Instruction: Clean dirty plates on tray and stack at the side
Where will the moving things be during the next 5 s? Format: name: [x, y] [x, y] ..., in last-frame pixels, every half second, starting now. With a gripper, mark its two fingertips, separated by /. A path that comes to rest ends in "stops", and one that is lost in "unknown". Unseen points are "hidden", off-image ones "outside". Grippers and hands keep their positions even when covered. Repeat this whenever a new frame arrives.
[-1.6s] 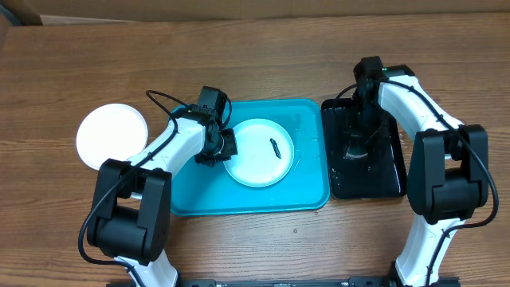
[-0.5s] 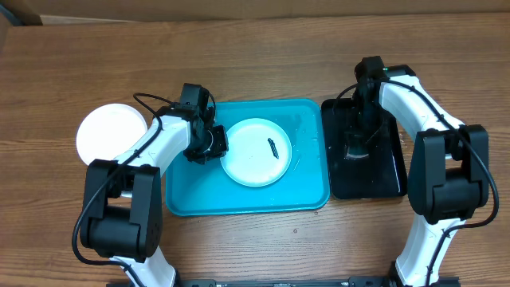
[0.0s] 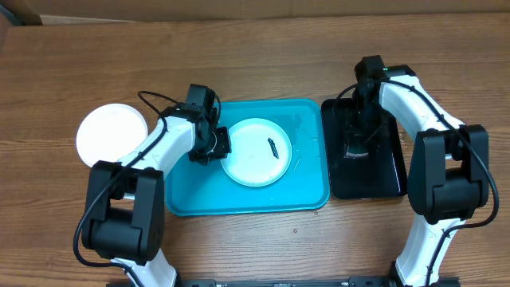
green sponge: [357, 143] [358, 141] [359, 138] [361, 136] [341, 127] [291, 125] [270, 140] [277, 143] [278, 146] [269, 152] [281, 152]
robot's right gripper: [353, 143]/[360, 144] [353, 143]/[360, 143] [358, 138]/[358, 138] [357, 138]/[357, 138] [350, 121]/[350, 121] [273, 126]/[273, 126] [269, 134]/[270, 134] [280, 138]/[280, 138] [282, 142]/[283, 142] [277, 148]/[277, 148] [251, 160]/[251, 160]

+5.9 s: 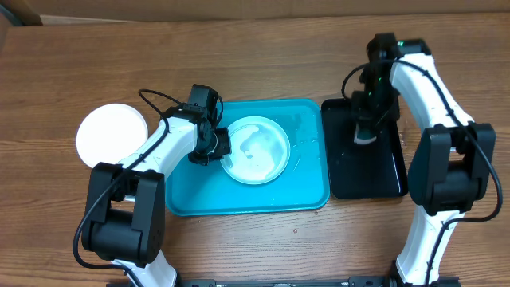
light blue plate: [255, 150] [255, 150] [255, 150] [255, 149] [254, 147] [270, 133] [290, 116] [332, 110] [378, 107] [392, 95] [390, 94]
robot's left gripper: [220, 155]/[220, 155] [218, 155]/[221, 154] [216, 155]/[223, 154] [218, 155]/[221, 154] [219, 155]/[219, 155] [222, 137]/[222, 137] [227, 110]/[228, 110] [296, 102]/[296, 102] [344, 103]/[344, 104] [370, 89]/[370, 89] [369, 88]/[369, 88]
robot's right gripper: [362, 130]/[362, 130] [351, 124]/[379, 126] [399, 99]/[430, 113] [429, 102]/[463, 123] stops

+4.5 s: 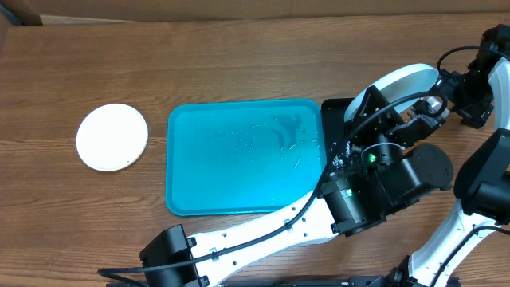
light blue plate: [392, 95] [390, 94] [381, 102] [355, 124] [266, 103] [148, 107] [106, 125] [110, 135] stops
robot's left gripper: [370, 89]/[370, 89] [369, 88]/[369, 88] [365, 92]/[365, 92] [322, 115]/[323, 115] [228, 101]/[229, 101] [102, 122]/[102, 122] [67, 146]/[67, 146] [67, 155]/[91, 130] [120, 128]/[148, 106] [138, 123]/[167, 104] [138, 123]/[167, 104]

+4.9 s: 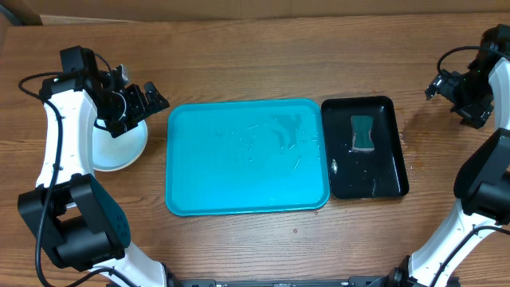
robot's right gripper: [429, 101]/[463, 123] [429, 101]/[463, 123] [440, 76]/[478, 99] [405, 56]/[462, 66] [428, 103]/[494, 97] [401, 144]/[455, 134] [384, 151]/[431, 144] [372, 159]/[413, 158] [369, 162]/[413, 158] stops

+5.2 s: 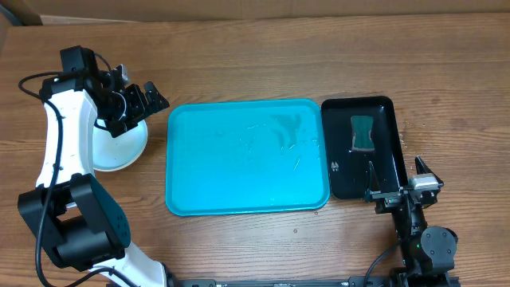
robot's left gripper: [138, 123]/[168, 104] [131, 95]/[175, 87] [123, 148]/[174, 143] [108, 149]/[163, 152] [123, 156]/[169, 156] [132, 167]/[173, 161] [134, 171]/[176, 167] stops

